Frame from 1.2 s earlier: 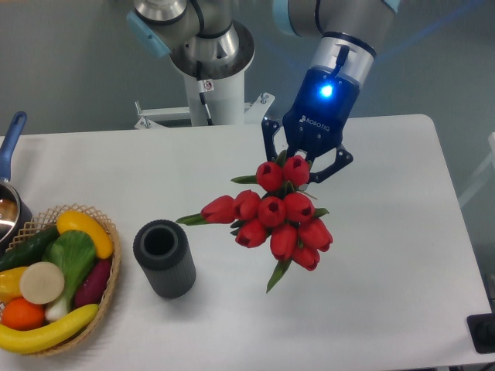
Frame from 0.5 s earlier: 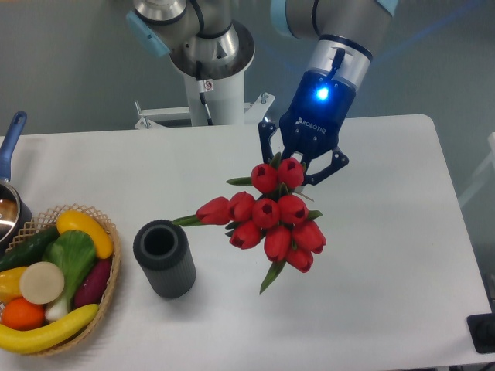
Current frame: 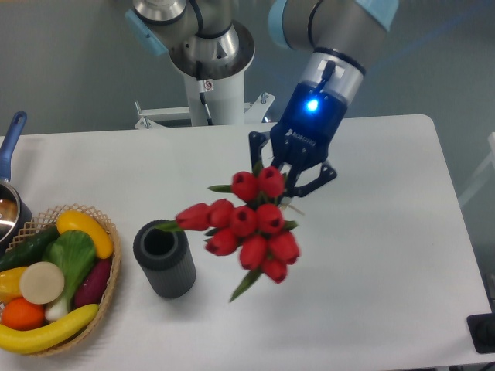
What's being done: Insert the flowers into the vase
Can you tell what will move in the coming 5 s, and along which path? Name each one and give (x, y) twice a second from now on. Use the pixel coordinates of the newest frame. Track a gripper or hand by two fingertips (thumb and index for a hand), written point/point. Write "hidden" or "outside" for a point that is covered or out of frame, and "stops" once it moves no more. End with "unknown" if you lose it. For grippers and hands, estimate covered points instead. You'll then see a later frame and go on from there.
red tulip bouquet: (247, 225) (172, 199) (107, 180) (83, 192) (83, 204) (95, 222) (111, 237) (116, 242) (117, 244) (122, 245) (132, 243)
gripper: (279, 215)/(264, 208) (210, 213)/(199, 203) (143, 204)/(134, 192) (119, 215)/(111, 202) (116, 218)/(109, 205) (128, 232)/(121, 219) (145, 248)/(137, 234) (146, 247)/(139, 234) (146, 248)/(138, 235) (149, 252)/(140, 236) (162, 256)/(146, 230)

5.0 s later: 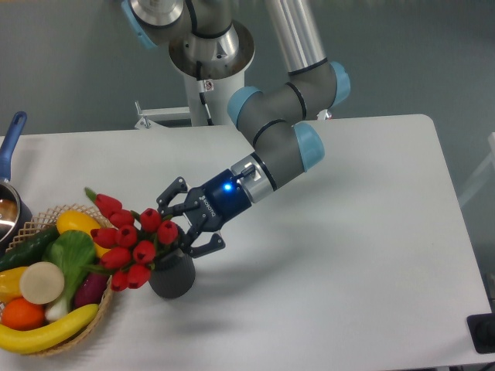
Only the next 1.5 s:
human hand: outside (146, 358)/(186, 325) (147, 301)/(190, 275) outside
gripper: (162, 256)/(146, 230) (187, 254)/(159, 214) (247, 220)/(211, 194) (317, 161)/(273, 144)

